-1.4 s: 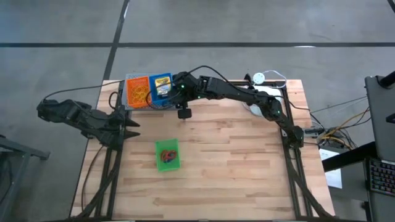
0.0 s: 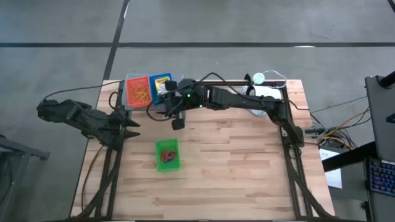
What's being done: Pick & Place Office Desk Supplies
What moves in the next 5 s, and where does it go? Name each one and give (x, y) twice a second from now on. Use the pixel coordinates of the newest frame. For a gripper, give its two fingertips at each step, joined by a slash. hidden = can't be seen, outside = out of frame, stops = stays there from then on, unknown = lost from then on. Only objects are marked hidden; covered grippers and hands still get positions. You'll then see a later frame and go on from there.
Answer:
green basket with small supplies: (167, 155) (167, 155) (167, 155) (167, 155) (168, 155) (169, 155) (170, 155) (170, 156) (175, 156) stops
robot's right gripper: (158, 111)/(156, 105) (173, 116)/(173, 109) (186, 131)/(189, 126) (176, 141)/(180, 137) (175, 147)/(180, 144) (176, 151)/(180, 148) (177, 152)/(181, 149) (176, 152)/(179, 150) (179, 151)/(179, 150) (185, 148)/(185, 148) (187, 146)/(187, 146)

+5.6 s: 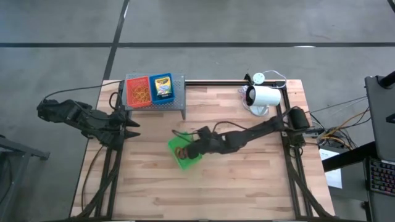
green basket with small supplies: (185, 151) (193, 136) (198, 118) (200, 102) (197, 92) (190, 88) (183, 86) (178, 88) stops
blue basket with crayon box: (162, 88) (162, 88) (162, 88) (162, 88) (162, 88) (162, 88) (161, 88) (156, 90) (153, 91) stops
orange basket with rubber bands: (139, 92) (139, 92) (139, 92) (139, 92) (139, 92) (139, 92) (138, 92) (133, 93) (130, 93) stops
robot's right gripper: (191, 143)/(191, 143) (204, 131)/(204, 131) (207, 117)/(207, 117) (209, 98)/(210, 98) (206, 90)/(206, 90) (199, 84)/(199, 84) (192, 82)/(192, 83) (188, 85)/(188, 85) (185, 87)/(185, 87) stops

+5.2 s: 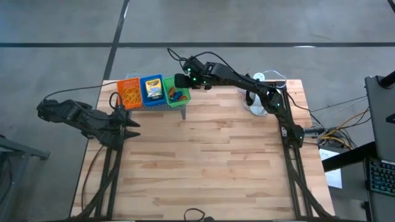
robot's right gripper: (184, 85)/(187, 85) (188, 80)/(191, 80) (180, 82)/(182, 80) (185, 90)/(186, 87) (200, 94)/(200, 91) (197, 94)/(196, 91) (195, 92)/(194, 89) (192, 96)/(191, 93) (185, 99)/(184, 97) stops

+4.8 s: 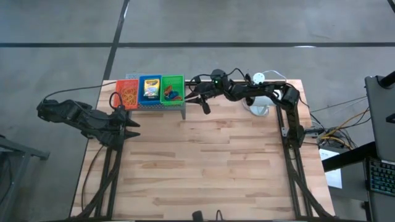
robot's left gripper: (141, 126)/(141, 134) (141, 126)/(141, 134) (141, 126)/(141, 134) (141, 126)/(141, 134) (141, 126)/(141, 134) (141, 126)/(141, 134) (141, 126)/(141, 134) (139, 126)/(139, 135) (158, 133)/(156, 142) (158, 137)/(157, 146) (152, 139)/(150, 148)
robot's right gripper: (185, 101)/(184, 98) (190, 98)/(190, 95) (199, 113)/(200, 109) (215, 117)/(215, 114) (236, 120)/(236, 117) (246, 119)/(247, 116) (252, 120)/(253, 117) stops

